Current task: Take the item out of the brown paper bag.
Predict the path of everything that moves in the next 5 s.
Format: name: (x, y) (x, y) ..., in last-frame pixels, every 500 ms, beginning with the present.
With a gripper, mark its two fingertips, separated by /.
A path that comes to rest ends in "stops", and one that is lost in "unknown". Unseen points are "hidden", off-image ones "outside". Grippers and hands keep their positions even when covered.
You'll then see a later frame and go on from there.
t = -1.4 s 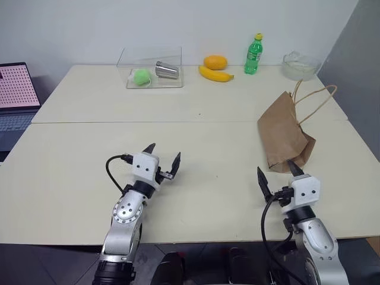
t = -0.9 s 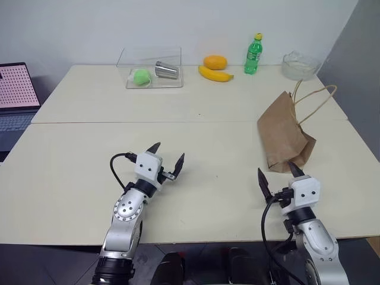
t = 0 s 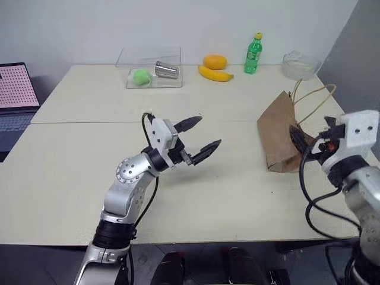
brown paper bag: (286, 134) (286, 134) (286, 134) (286, 134) (269, 127) (232, 121) (196, 124) (194, 125) (197, 122) stops
left gripper: (202, 118)/(221, 140) (208, 123)/(224, 148) (213, 129)/(227, 157) (218, 135)/(229, 166) (210, 135)/(223, 163) (188, 133)/(208, 155) (160, 131)/(188, 147) (158, 130)/(188, 147) (165, 121)/(195, 139) (167, 115)/(187, 127) (166, 84)/(171, 88)
right gripper: (290, 125)/(325, 117) (290, 125)/(315, 118) (289, 125)/(304, 119) (289, 125)/(293, 122) (274, 118)/(277, 115) (237, 113)/(239, 110) (201, 115)/(202, 111) (197, 120)/(196, 109) (214, 114)/(215, 88) (231, 143)/(248, 119) (230, 146)/(255, 124)

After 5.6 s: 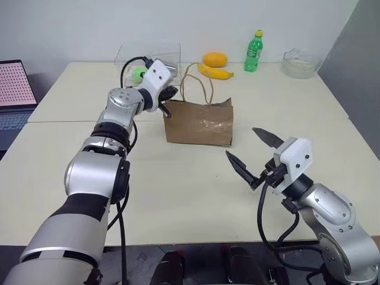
brown paper bag: (198, 122) (197, 131) (191, 147) (192, 149) (193, 152) (194, 154) (194, 154) (194, 154) (195, 150) (196, 148) (197, 143)
left gripper: (176, 88)/(178, 91) (178, 109)/(179, 112) (172, 144)/(173, 148) (174, 157)/(173, 167) (177, 169)/(173, 186) (179, 179)/(175, 201) (189, 180)/(185, 203) (194, 190)/(194, 193) (205, 163)/(204, 167) (208, 161)/(207, 165) (213, 150)/(211, 153)
right gripper: (226, 151)/(252, 128) (223, 162)/(246, 140) (220, 173)/(241, 148) (220, 190)/(238, 162) (219, 206)/(234, 176) (219, 219)/(232, 188) (218, 220)/(232, 188) (214, 225)/(224, 191) (196, 230)/(204, 197) (187, 209)/(193, 192) (189, 197)/(192, 194)

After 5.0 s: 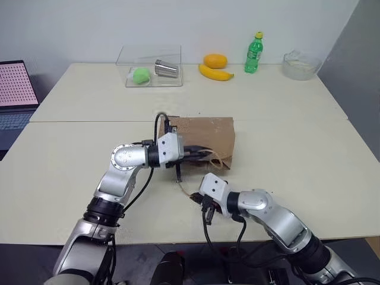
red ketchup bottle: hidden (197, 138) (197, 138) (196, 140) (195, 142) (194, 142) (196, 142) (197, 141) (195, 140) (191, 144) (191, 129)
left gripper: (213, 150)/(211, 153) (208, 93)/(208, 96) (210, 83)/(210, 85) (212, 98)/(213, 101) (212, 105)/(213, 108) (212, 108)/(213, 110) (210, 103)/(211, 105) (209, 100)/(209, 103) (206, 100)/(206, 103) (203, 97)/(203, 100) (201, 94)/(202, 97)
right gripper: (189, 197)/(192, 194) (191, 197)/(192, 194) (194, 194)/(198, 185) (195, 179)/(202, 164) (192, 165)/(199, 149) (191, 157)/(197, 139) (195, 155)/(198, 134) (200, 150)/(201, 135) (201, 148)/(201, 133) (198, 157)/(199, 134) (198, 154)/(203, 121)

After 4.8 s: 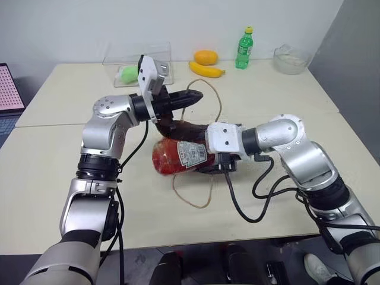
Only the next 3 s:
brown paper bag: (196, 143) (199, 148) (202, 147) stops
red ketchup bottle: (188, 154) (195, 91) (283, 89) (281, 141) (283, 144) stops
left gripper: (202, 93)/(202, 96) (200, 94)/(201, 97) (203, 94)/(204, 97) (204, 96)/(204, 98) (204, 93)/(205, 96) (197, 90)/(202, 98) (156, 83)/(173, 98)
right gripper: (195, 170)/(197, 141) (203, 130)/(213, 92) (276, 110)/(291, 90) (281, 154)/(290, 135) (274, 162)/(288, 137) (246, 157)/(269, 134) (239, 150)/(263, 127)

